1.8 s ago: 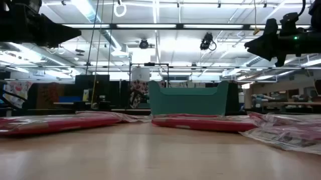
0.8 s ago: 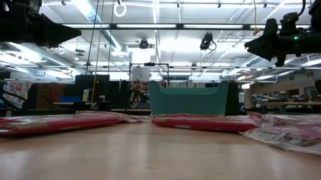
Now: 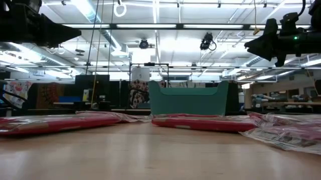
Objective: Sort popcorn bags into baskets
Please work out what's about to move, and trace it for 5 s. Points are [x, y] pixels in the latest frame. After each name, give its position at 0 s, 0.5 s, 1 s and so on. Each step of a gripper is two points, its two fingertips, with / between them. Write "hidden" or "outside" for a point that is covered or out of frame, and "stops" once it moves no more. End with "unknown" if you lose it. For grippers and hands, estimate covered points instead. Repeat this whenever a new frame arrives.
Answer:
robot's left gripper: [82, 33]/[81, 33] [82, 33]/[81, 32] [77, 13]/[76, 11] [78, 12]/[76, 10] [89, 18]/[89, 16] [104, 19]/[104, 17] [112, 33]/[112, 29] [115, 41]/[117, 32] [106, 68]/[107, 66] [97, 92]/[93, 97] [98, 105]/[89, 113]
robot's right gripper: [244, 46]/[247, 51] [244, 46]/[247, 51] [248, 33]/[249, 40] [247, 31]/[248, 38] [234, 28]/[234, 34] [223, 31]/[222, 37] [216, 28]/[215, 34] [216, 34]/[214, 39] [214, 37]/[212, 41] [212, 34]/[209, 38] [211, 36]/[208, 40]

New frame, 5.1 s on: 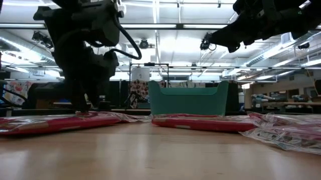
red popcorn bag: [113, 118] [113, 117] [116, 90] [161, 47] [183, 63] [186, 82] [184, 90] hidden hidden hidden hidden
robot's left gripper: [98, 107]/[89, 115] [97, 116]/[90, 122] [93, 100]/[92, 101] [160, 44]/[161, 44] [180, 72]/[181, 73] [177, 92]/[178, 92] [174, 94]/[175, 95] [175, 88]/[177, 90] [183, 66]/[184, 65] [129, 75]/[129, 70] outside
robot's right gripper: [211, 35]/[208, 40] [211, 34]/[208, 39] [211, 35]/[208, 40] [209, 35]/[207, 39] [212, 33]/[210, 37] [212, 36]/[210, 39] [212, 35]/[210, 39] [212, 35]/[210, 39] [212, 36]/[210, 39] [213, 37]/[210, 40] [210, 28]/[208, 30]

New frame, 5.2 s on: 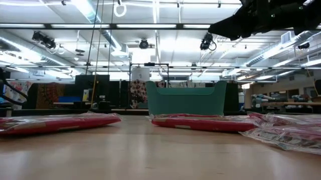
red popcorn bag: hidden hidden hidden hidden hidden [19, 94] [81, 58] [147, 59] [168, 62] hidden hidden
red popcorn bag: [54, 124] [54, 124] [59, 124] [65, 123] [75, 122] [90, 121] stops
robot's left gripper: outside outside outside outside outside outside [70, 43]/[70, 43] [144, 49]/[144, 49] [170, 47]/[170, 47] [169, 71]/[169, 71] [170, 81]/[171, 81]

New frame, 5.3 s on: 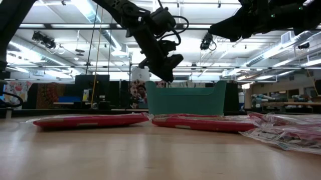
red popcorn bag: [90, 121] [90, 121] [90, 121] [90, 121] [90, 121] [90, 121] [89, 121] [85, 121] [84, 103] [128, 60] [160, 59]
robot's left gripper: [169, 81]/[174, 81] [178, 57]/[182, 58] [161, 63]/[163, 63] [150, 73]/[154, 71] [130, 89]/[134, 94] [117, 102]/[118, 111] [108, 117]/[107, 130] [95, 118]/[93, 132] [88, 112]/[87, 112] [132, 51]/[132, 52] [162, 54]/[162, 54]

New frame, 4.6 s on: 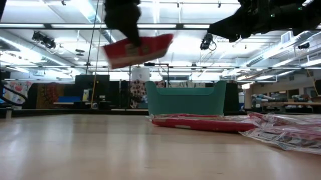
red popcorn bag: [139, 51] [165, 61] [179, 77] hidden hidden hidden hidden hidden hidden hidden hidden
red popcorn bag: [186, 118] [186, 118] [186, 118] [186, 118] [186, 118] [186, 118] [186, 118] [186, 118] [184, 104] [182, 80] [180, 66]
robot's left gripper: [141, 46]/[141, 47] [167, 55]/[167, 55] [181, 72]/[181, 72] [185, 87]/[185, 89] [187, 73]/[187, 77] [190, 88]/[193, 90] [194, 109]/[199, 116] [185, 117]/[188, 125] [181, 122]/[182, 123] [174, 81]/[174, 82] [182, 64]/[182, 64]

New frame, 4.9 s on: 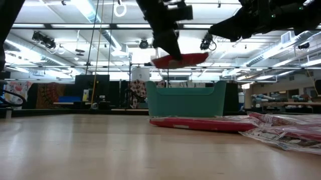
red popcorn bag: [180, 61] [183, 79] hidden hidden hidden hidden hidden hidden hidden hidden hidden
red popcorn bag: [203, 124] [203, 124] [203, 124] [203, 124] [187, 124] [153, 121] [145, 120] [145, 120] [146, 118] [148, 102] [162, 67]
robot's left gripper: [182, 59]/[182, 60] [184, 82]/[184, 83] [185, 76]/[185, 81] [194, 83]/[194, 82] [193, 122]/[192, 125] [142, 120]/[141, 125] [157, 105]/[158, 111] [153, 114]/[154, 128] [148, 120]/[148, 125] [148, 101]/[148, 102] [163, 54]/[164, 54]

